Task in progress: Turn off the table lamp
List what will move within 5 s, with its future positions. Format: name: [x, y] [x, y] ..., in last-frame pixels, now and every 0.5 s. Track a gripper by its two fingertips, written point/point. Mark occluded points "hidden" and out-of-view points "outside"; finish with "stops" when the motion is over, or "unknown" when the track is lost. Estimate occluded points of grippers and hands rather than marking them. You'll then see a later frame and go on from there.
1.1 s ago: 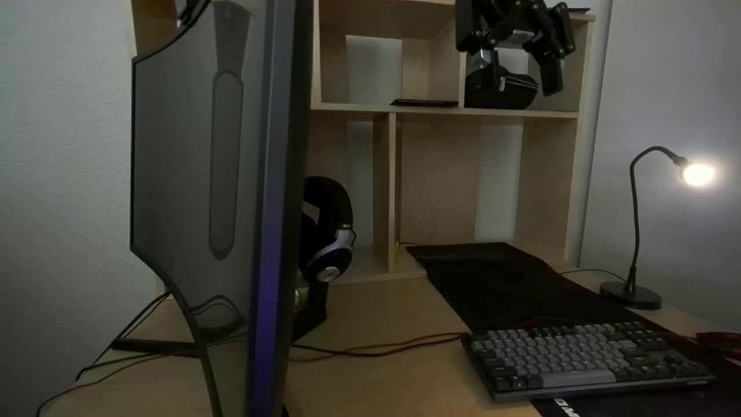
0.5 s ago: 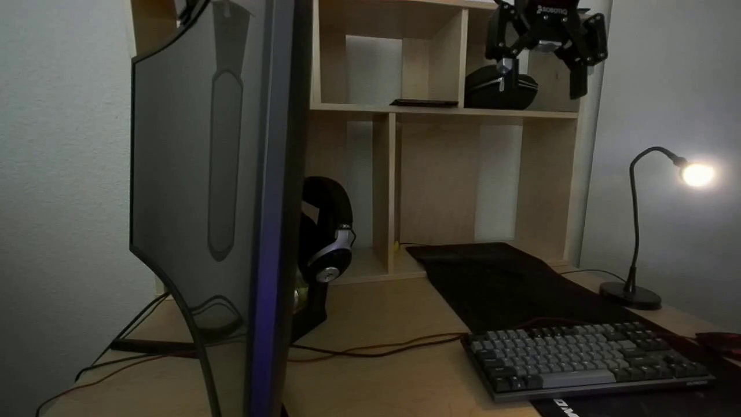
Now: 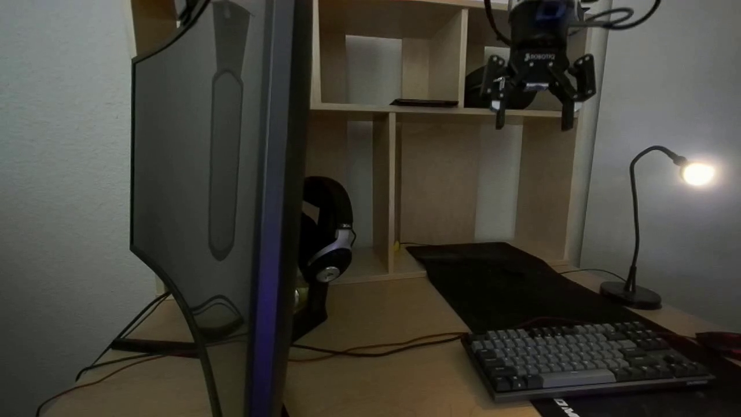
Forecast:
gripper: [564, 129]/[503, 127] [564, 162]/[509, 161] [545, 196]/[502, 193] [540, 196]/[503, 193] [542, 236]/[516, 229] [536, 250]/[515, 241] [522, 275]/[516, 262] [520, 276]/[516, 262] [515, 281]/[514, 266] [508, 277]/[508, 263] [508, 270]/[509, 263]

